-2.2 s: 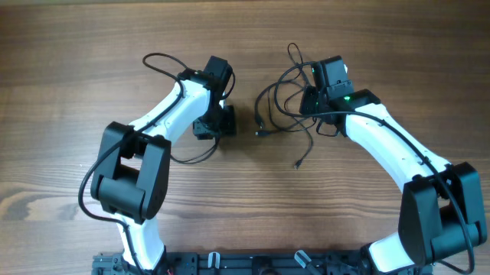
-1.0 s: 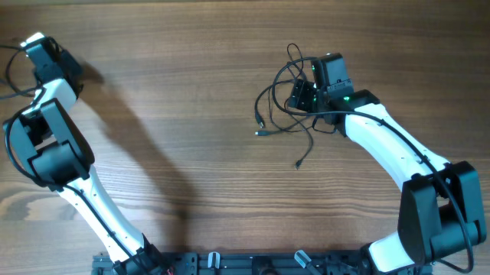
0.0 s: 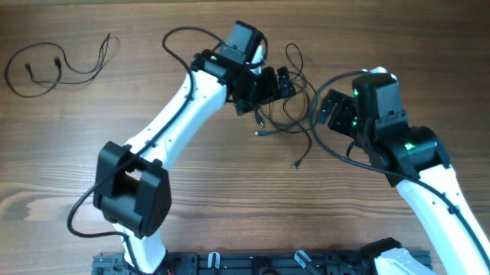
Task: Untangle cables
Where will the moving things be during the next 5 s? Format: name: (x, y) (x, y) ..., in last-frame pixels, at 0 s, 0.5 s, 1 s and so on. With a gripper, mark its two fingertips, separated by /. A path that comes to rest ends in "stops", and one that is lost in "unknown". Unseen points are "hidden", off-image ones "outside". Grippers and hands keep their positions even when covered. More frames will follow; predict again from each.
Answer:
thick black USB cable: (282, 105) (284, 105) (288, 103) (285, 101) (279, 102) (277, 101) (274, 96) (259, 70) (236, 61) (208, 68) (153, 108)
thin black USB cable: (292, 104) (292, 104) (296, 101) (278, 105) (251, 113) (251, 113) (251, 113) (251, 113) (241, 118) stops
robot's left gripper: (262, 104)/(295, 92) (297, 142)/(316, 112) (300, 137)/(303, 132) (244, 41)/(245, 40) (189, 52)/(226, 37) (239, 111)/(265, 87) (254, 71)/(254, 71) (251, 27)/(251, 27) (207, 21)/(207, 21) (204, 43)/(204, 43) (80, 68)/(80, 68)
robot's right gripper: (326, 101)/(363, 117) (382, 125)/(402, 165) (381, 137)/(402, 177) (352, 118)/(371, 154) (308, 112)/(334, 138) (312, 106)/(333, 136) (313, 110)/(338, 136) (284, 93)/(311, 90) (263, 88)/(263, 88) (229, 90)/(230, 88) (155, 119)/(163, 112)

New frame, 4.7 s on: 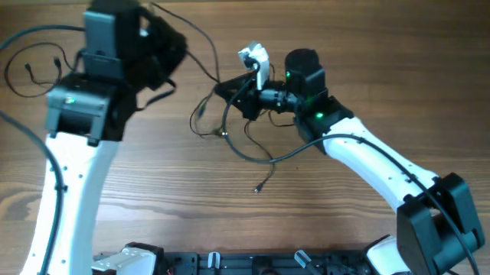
thick black USB cable: (198, 70) (122, 134) (141, 142) (159, 150) (126, 155) (59, 159) (28, 161) (26, 163) stops
robot's left gripper: (180, 36)/(180, 36) (76, 85)/(76, 85) (151, 160)/(152, 159) (158, 161)/(165, 126) (160, 149)/(164, 123) (66, 113)/(66, 113) outside (8, 147)/outside (55, 133)/(56, 93) (215, 56)/(248, 61) (227, 92)/(252, 106)
robot's right gripper: (214, 89)/(215, 88) (178, 146)/(209, 134) (284, 102)/(319, 110) (283, 102)/(318, 110) (283, 101)/(318, 110) (281, 103)/(317, 111) (281, 101)/(316, 109) (277, 95)/(310, 106) (279, 104)/(314, 112) (368, 85)/(410, 109) (358, 98)/(401, 119)

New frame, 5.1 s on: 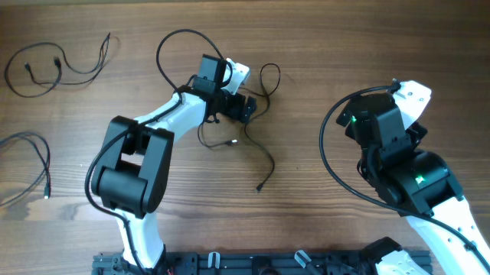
thin black USB cable: (246, 120) (247, 121) (253, 127) (260, 133) (240, 137) (180, 113) (109, 83) (109, 104) stops
robot's left gripper: (230, 94)/(256, 108) (219, 84)/(250, 95) (232, 119)/(259, 127) (242, 141)/(267, 136) (222, 145)/(246, 141) (173, 136)/(173, 136) (101, 76)/(101, 76) (79, 85)/(105, 98) (82, 25)/(129, 46) (101, 137)/(154, 143) (78, 247)/(142, 249)
robot's right gripper: (358, 99)/(400, 120) (332, 109)/(373, 124) (328, 110)/(368, 126) (327, 110)/(367, 126) (321, 110)/(359, 127) (317, 97)/(355, 115) (316, 85)/(350, 107) (311, 85)/(344, 107) (313, 90)/(346, 112) stops

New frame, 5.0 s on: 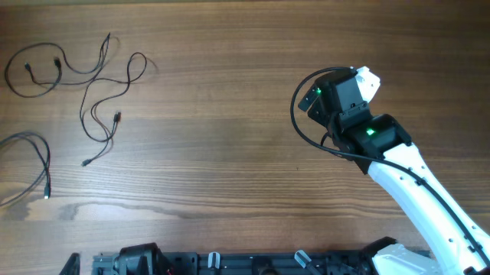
robot's left gripper: (78, 247)/(142, 249) (78, 245)/(140, 247) (120, 145)/(156, 140) (122, 150)/(156, 142) (121, 150)/(155, 142) (115, 147)/(158, 146) stops
robot's right gripper: (313, 92)/(346, 113) (313, 92)/(346, 113) (313, 92)/(346, 113) (313, 92)/(346, 113) (313, 92)/(346, 113) (313, 92)/(346, 113) (313, 92)/(346, 113) (332, 82)/(364, 108) (390, 78)/(415, 110) (433, 110)/(442, 139) (459, 140)/(437, 152)

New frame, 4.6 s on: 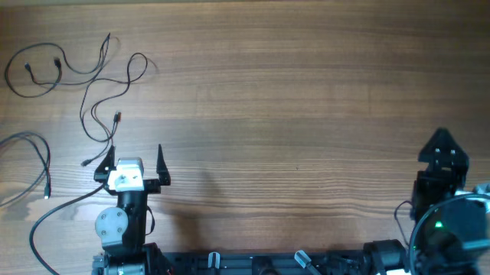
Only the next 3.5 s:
robot's right gripper: (441, 130)/(434, 161) (447, 138)/(432, 153) (382, 135)/(416, 146) (367, 139)/(412, 140) stops

